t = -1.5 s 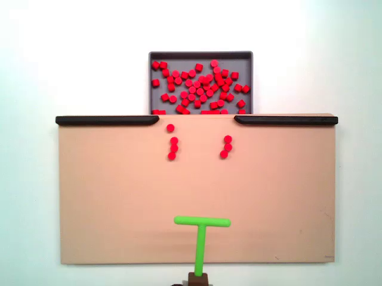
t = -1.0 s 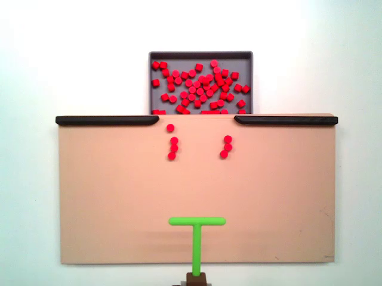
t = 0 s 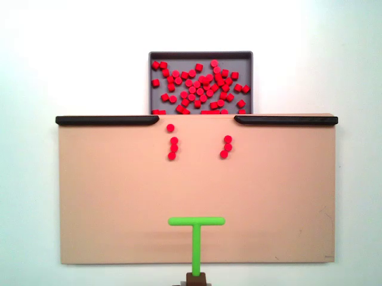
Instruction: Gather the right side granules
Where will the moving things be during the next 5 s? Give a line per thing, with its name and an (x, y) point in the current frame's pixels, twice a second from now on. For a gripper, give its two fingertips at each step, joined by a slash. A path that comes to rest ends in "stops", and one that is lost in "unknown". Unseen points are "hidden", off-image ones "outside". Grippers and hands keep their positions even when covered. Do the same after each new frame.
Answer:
green T-shaped pusher tool: (196, 248) (196, 248) (196, 248) (205, 247) (249, 238) (268, 218) (280, 197) (280, 182) (270, 172) (266, 167) (262, 162)
black robot gripper: (183, 284)/(209, 285) (184, 284)/(210, 285) (185, 284)/(210, 284) (196, 282)/(221, 280) (250, 273)/(275, 261) (281, 247)/(299, 229) (302, 219)/(312, 198) (303, 202)/(311, 181) (293, 191)/(300, 171) (288, 185)/(295, 165) (284, 179)/(290, 159)

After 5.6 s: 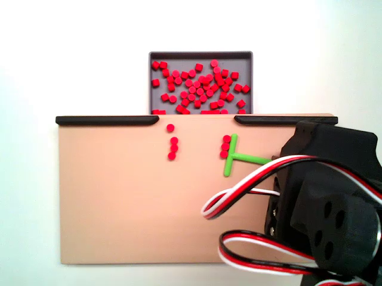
green T-shaped pusher tool: (252, 159) (242, 157) (232, 155) (224, 153) (221, 153) (226, 156) (241, 173) (217, 205) (193, 238) (182, 244) (179, 244)
red cylindrical granule: (227, 139) (216, 137) (206, 136) (197, 135) stops
red cylindrical granule: (225, 147) (215, 145) (205, 144) (196, 144) stops
red cylindrical granule: (224, 154) (214, 154) (204, 154) (195, 154) stops
black robot gripper: (275, 175)/(280, 156) (263, 172)/(267, 153) (253, 168)/(257, 149) (245, 166)/(247, 146) (242, 165)/(244, 146) (248, 169)/(251, 149) (264, 191)/(270, 169) (222, 229)/(237, 219) (180, 268)/(204, 269) (167, 276)/(194, 278) (168, 278)/(195, 277)

